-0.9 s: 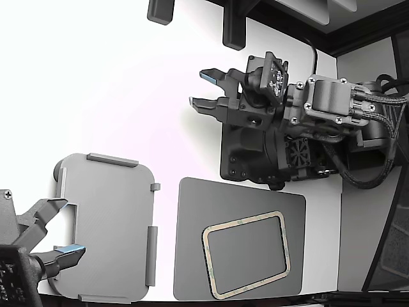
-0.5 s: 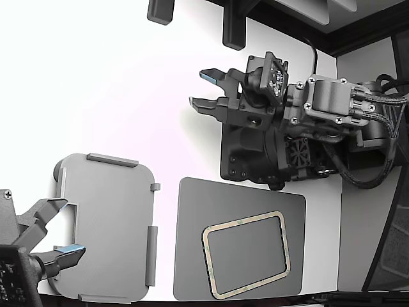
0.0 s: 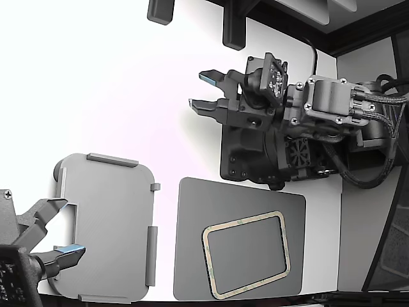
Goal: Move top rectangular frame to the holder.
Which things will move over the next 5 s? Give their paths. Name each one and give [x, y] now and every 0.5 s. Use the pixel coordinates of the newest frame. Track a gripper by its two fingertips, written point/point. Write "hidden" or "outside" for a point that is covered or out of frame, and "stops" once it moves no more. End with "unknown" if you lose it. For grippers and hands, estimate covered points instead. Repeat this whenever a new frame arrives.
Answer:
tan rectangular frame: [247, 254] [247, 254] [247, 254] [247, 254] [247, 254] [247, 254] [247, 254] [247, 254] [247, 254] [247, 253] [245, 263]
right gripper: [199, 75]/[189, 102] [200, 75]/[192, 106] [210, 172]/[199, 179] [220, 278]/[205, 261] [222, 294]/[214, 276] [217, 292]/[205, 280] [216, 288]/[203, 277] [216, 283]/[205, 276] [215, 281]/[208, 276] [214, 278]/[210, 276] [212, 281]/[209, 279]

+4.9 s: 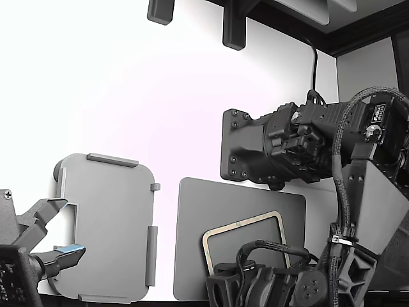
tan rectangular frame: [248, 258] [234, 282] [200, 281] [143, 245] [120, 228] [114, 227] [112, 227] [112, 227] [111, 226] [111, 228] [108, 228]
right gripper: [216, 284]/[212, 282] [198, 271]/[194, 267] [177, 235]/[174, 230] [147, 178]/[146, 172] [125, 163]/[125, 158] [118, 162]/[118, 157] [116, 163]/[116, 157] [115, 163]/[115, 157] [114, 163]/[114, 157] [113, 166]/[113, 159] [111, 173]/[112, 160]

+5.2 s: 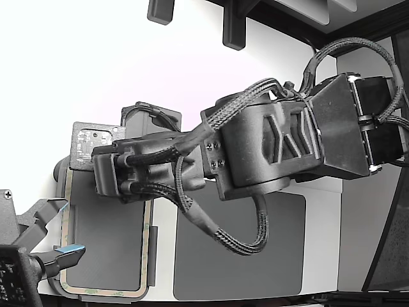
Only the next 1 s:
right gripper: [109, 176]/[111, 159] [104, 125]/[103, 138] [172, 48]/[160, 79]

